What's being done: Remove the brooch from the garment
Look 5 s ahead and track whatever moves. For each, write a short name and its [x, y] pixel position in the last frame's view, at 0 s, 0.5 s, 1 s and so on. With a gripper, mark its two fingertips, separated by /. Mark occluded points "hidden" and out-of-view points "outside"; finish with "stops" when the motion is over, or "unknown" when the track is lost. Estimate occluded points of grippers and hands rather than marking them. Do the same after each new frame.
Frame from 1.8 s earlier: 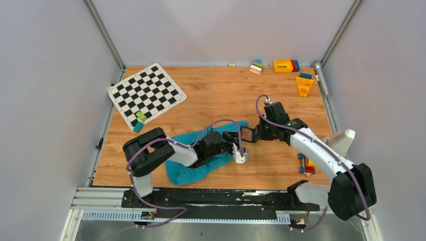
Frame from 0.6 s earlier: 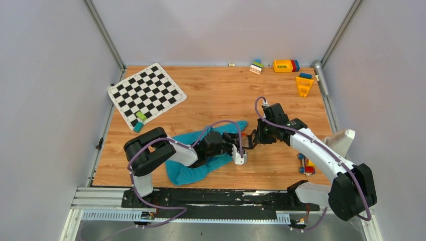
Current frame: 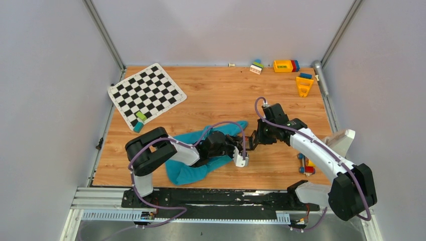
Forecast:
small black square box: [247, 142] [248, 141] [251, 137] [261, 122] [266, 108] [266, 108] [266, 108] [264, 107] [262, 106] stops
red-orange brooch: [246, 138] [248, 138] [251, 135] [261, 121] [266, 107] [266, 107] [266, 108] hidden hidden hidden hidden
robot's left gripper: [243, 140]/[243, 140] [246, 139]/[244, 146] [245, 141]/[242, 151] [234, 121]/[236, 133] [230, 117]/[234, 129] [230, 117]/[234, 129] stops
robot's right gripper: [255, 142]/[257, 142] [255, 142]/[257, 142] [260, 135]/[262, 135] [270, 121]/[272, 121] [269, 106]/[277, 108] [268, 107]/[278, 108] [270, 107]/[276, 108] [268, 105]/[271, 105] [264, 104]/[266, 104] [255, 109]/[262, 106] [250, 106]/[260, 104]

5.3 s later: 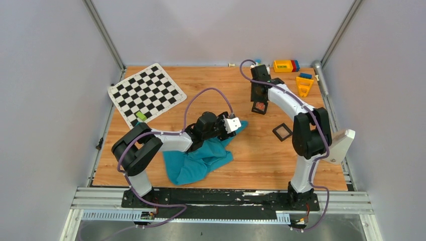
teal shirt: [198, 154] [198, 154] [198, 154] [198, 154] [198, 154] [198, 154] [198, 154] [201, 153] [211, 148] [212, 140] [210, 103]
round dark blue brooch: hidden hidden hidden hidden hidden hidden hidden [206, 150] hidden hidden [206, 101]
robot's left gripper: [230, 120]/[234, 131] [230, 120]/[234, 131] [231, 119]/[235, 130] [231, 120]/[235, 131] [222, 105]/[235, 118] [188, 135]/[202, 141] [184, 141]/[194, 144] [183, 145]/[193, 147] [193, 152]/[204, 156] [206, 156]/[206, 156] [178, 97]/[178, 97]
robot's right gripper: [255, 100]/[259, 100] [255, 102]/[258, 102] [255, 107]/[256, 107] [253, 106]/[259, 107] [260, 115]/[279, 121] [225, 149]/[238, 145] [211, 158]/[215, 155] [223, 115]/[223, 115] [235, 110]/[236, 110] [242, 106]/[242, 106] [253, 83]/[253, 83]

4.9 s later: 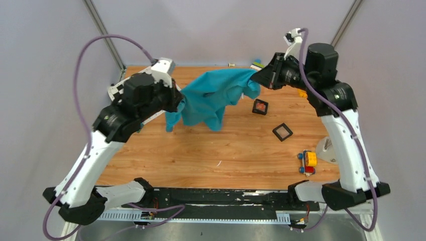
teal shirt: [210, 97] [210, 145] [202, 149] [200, 152] [199, 153] [199, 155] stops
round dark blue brooch: [208, 94] [188, 148] [200, 140] [207, 139] [208, 139] [209, 139] [210, 138] hidden hidden hidden [213, 138]
robot's left gripper: [184, 96]/[184, 96] [162, 114]/[162, 114] [186, 112]/[200, 117] [192, 137]/[200, 140] [200, 132]/[207, 135] [204, 133]/[210, 137] [207, 131]/[214, 136] [208, 138]/[212, 141] [205, 135]/[207, 136] [210, 134]/[218, 140] [211, 138]/[211, 138]
robot's right gripper: [252, 77]/[253, 77] [255, 116]/[255, 115] [236, 112]/[248, 116] [221, 139]/[230, 139] [217, 147]/[224, 148] [217, 146]/[217, 146] [218, 145]/[219, 145] [219, 145]/[220, 145] stops

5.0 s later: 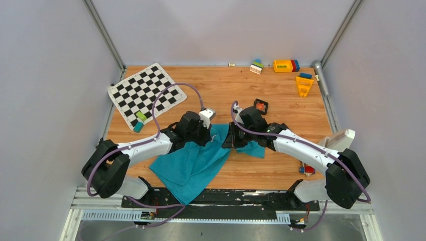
round dark blue brooch: [213, 138] [213, 138] [213, 137] [213, 135] [213, 134] [212, 134] [211, 134] [208, 142] [206, 148] hidden hidden
robot's left gripper: [211, 138]/[211, 138] [209, 137]/[211, 139] [209, 139]/[213, 142] [213, 141]/[213, 141] [210, 138]/[210, 138] [211, 138]/[211, 138] [209, 132]/[209, 132] [201, 143]/[201, 143] [204, 150]/[204, 150] [207, 147]/[207, 147] [205, 141]/[210, 147]
robot's right gripper: [222, 146]/[223, 146] [223, 147]/[223, 147] [223, 147]/[223, 147] [223, 147]/[224, 147] [230, 148]/[230, 148] [231, 145]/[231, 145] [228, 145]/[228, 145] [228, 138]/[230, 137] [222, 152]/[232, 142] [208, 155]/[216, 144] [215, 143]/[215, 143]

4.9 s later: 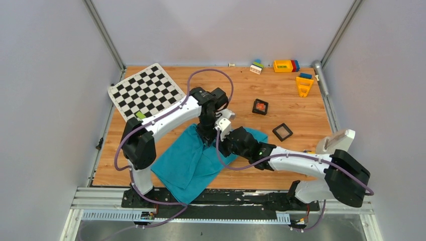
robot's left gripper: [206, 143]/[209, 147] [204, 129]/[213, 140] [208, 131]/[213, 145] [211, 131]/[214, 142] [214, 136]/[216, 145] [216, 141]/[216, 141] [217, 138]/[217, 138] [222, 137]/[223, 138] [213, 139]/[216, 152] [217, 136]/[219, 149] [220, 137]/[221, 143]
robot's right gripper: [214, 144]/[214, 143] [218, 142]/[218, 141] [219, 143]/[219, 143] [220, 142]/[220, 142] [220, 143]/[220, 143] [222, 140]/[222, 140] [224, 140]/[224, 140] stops

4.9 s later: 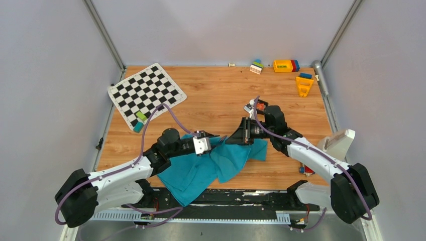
robot's left gripper: [220, 136]/[221, 144] [222, 136]/[222, 136] [222, 134]/[222, 134] [216, 134]/[216, 134] [222, 137]/[222, 137] stops

